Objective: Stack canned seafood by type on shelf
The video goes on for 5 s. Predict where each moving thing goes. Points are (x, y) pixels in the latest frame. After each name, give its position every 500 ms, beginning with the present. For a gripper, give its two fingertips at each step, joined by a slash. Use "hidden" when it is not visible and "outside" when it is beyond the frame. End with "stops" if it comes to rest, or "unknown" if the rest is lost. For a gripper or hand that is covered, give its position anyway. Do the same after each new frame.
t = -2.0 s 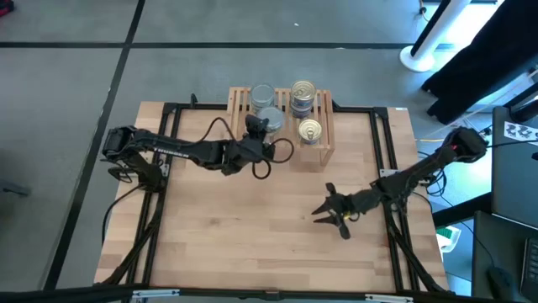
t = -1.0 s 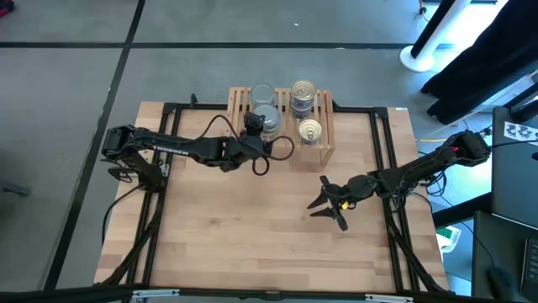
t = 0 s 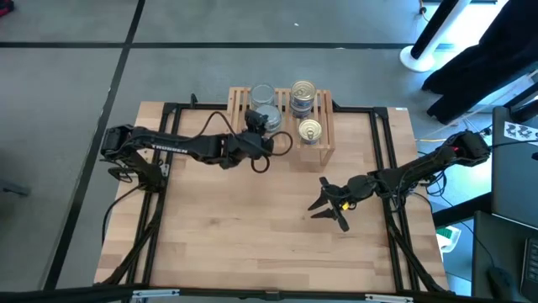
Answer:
robot's left gripper: (268, 117)/(267, 126) (269, 116)/(269, 126) (269, 118)/(268, 129) (270, 119)/(269, 130) (270, 116)/(270, 128) (271, 117)/(272, 129) (268, 112)/(269, 126) (270, 118)/(271, 133) (270, 109)/(272, 124) (267, 110)/(270, 127) (220, 114)/(227, 131)
robot's right gripper: (311, 218)/(308, 211) (311, 218)/(308, 211) (311, 218)/(308, 211) (311, 218)/(308, 211) (311, 218)/(308, 211) (311, 218)/(308, 211) (311, 218)/(308, 211) (311, 218)/(308, 211) (311, 218)/(308, 211) (313, 221)/(310, 214) (335, 198)/(332, 191)

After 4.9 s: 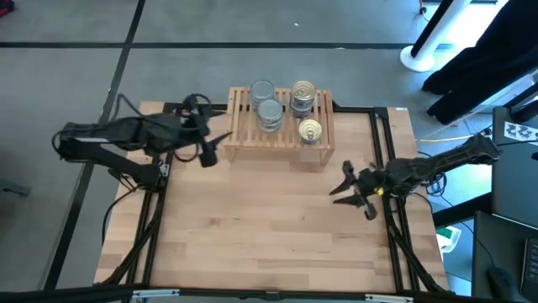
robot's left gripper: (228, 114)/(235, 132) (208, 130)/(214, 145) (215, 148)/(218, 162) (208, 150)/(210, 163) (207, 153)/(210, 166) (211, 166)/(211, 181) (211, 156)/(213, 171) (210, 150)/(213, 163) stops
robot's right gripper: (330, 204)/(327, 197) (350, 185)/(347, 177) (353, 187)/(350, 180) (347, 188)/(345, 182) (347, 188)/(344, 181) (346, 192)/(343, 185) (343, 188)/(341, 181) (339, 180)/(339, 173) (336, 168)/(336, 162) stops

